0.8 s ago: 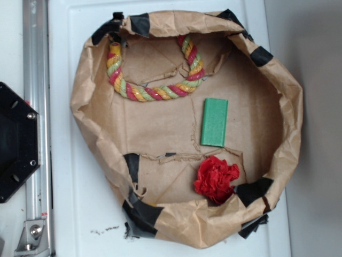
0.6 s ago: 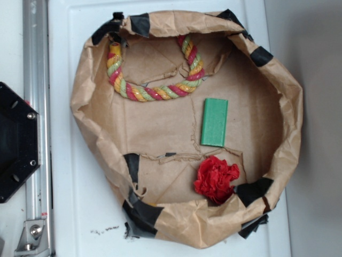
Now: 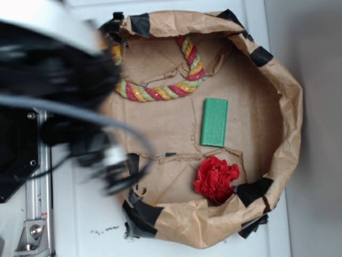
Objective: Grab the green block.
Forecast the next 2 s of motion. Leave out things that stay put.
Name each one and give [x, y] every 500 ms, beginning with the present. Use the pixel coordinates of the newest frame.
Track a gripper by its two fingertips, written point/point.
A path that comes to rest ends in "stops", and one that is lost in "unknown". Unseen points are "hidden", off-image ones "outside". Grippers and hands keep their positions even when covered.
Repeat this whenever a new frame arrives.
robot gripper: [110, 169]/[85, 135] [187, 142]/[164, 110] [199, 138]/[176, 109] [219, 136]/[199, 113] [222, 137]/[204, 114]

